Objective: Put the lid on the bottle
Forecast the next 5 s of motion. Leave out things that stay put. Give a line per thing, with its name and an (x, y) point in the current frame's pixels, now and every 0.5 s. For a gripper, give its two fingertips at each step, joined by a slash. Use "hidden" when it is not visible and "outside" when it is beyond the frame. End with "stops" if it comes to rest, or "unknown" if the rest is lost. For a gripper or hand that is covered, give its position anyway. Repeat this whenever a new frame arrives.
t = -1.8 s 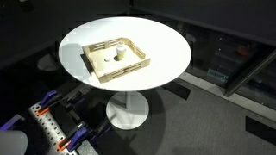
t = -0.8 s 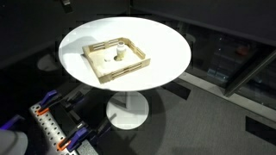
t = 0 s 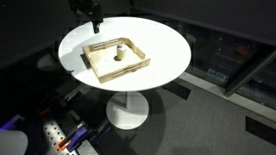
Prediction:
small white bottle lid: (107, 59) (107, 59) (107, 59) (107, 59) (107, 59) (107, 59) (107, 59) (108, 58) (108, 58) (109, 57) (110, 51)
gripper: (96, 33)/(82, 26) (99, 32)/(85, 26) (105, 39)/(93, 33) (110, 53)/(99, 46) (113, 57)/(103, 50) (114, 58)/(104, 52) (114, 59)/(104, 54) (113, 60)/(105, 56) (113, 61)/(106, 57) (112, 59)/(108, 57) (114, 54)/(109, 51)

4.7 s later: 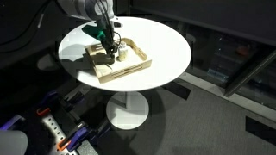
small white bottle lid: (109, 56) (111, 47) (116, 36) (120, 37) (124, 37) hidden hidden hidden hidden hidden hidden
gripper: (113, 58)/(109, 55) (114, 49)/(110, 46) (120, 38)/(115, 35) (127, 37)/(122, 34) (128, 40)/(123, 37) (131, 40)/(122, 34) (129, 40)/(120, 34) (126, 40)/(116, 34) (125, 44)/(115, 39) (127, 41)/(115, 37) (122, 34)/(110, 30)

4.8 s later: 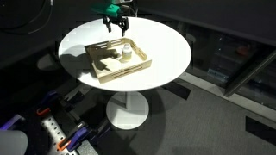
gripper: (123, 37)/(111, 33) (123, 32)/(110, 29) (126, 33)/(113, 30) (130, 39)/(118, 36) (131, 44)/(120, 40) (131, 44)/(120, 41) (131, 46)/(119, 42) (130, 50)/(119, 46) (130, 51)/(120, 47) (129, 50)/(121, 47) (128, 49)/(123, 47)

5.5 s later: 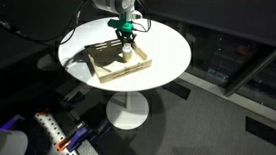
small white bottle lid: (127, 45) (129, 37) (131, 34) (132, 33) (129, 37) (127, 42) stops
gripper: (128, 48)/(123, 46) (131, 39)/(126, 37) (136, 32)/(130, 30) (135, 34)/(129, 32) (132, 40)/(126, 38) (130, 44)/(124, 41) (130, 45)/(124, 42) stops

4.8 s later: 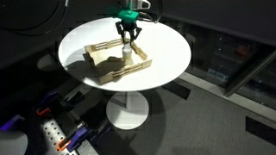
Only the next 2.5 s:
gripper: (131, 46)/(124, 43) (130, 46)/(123, 44) (133, 46)/(120, 42) (134, 42)/(120, 36) (130, 31)/(116, 24) (130, 5)/outside

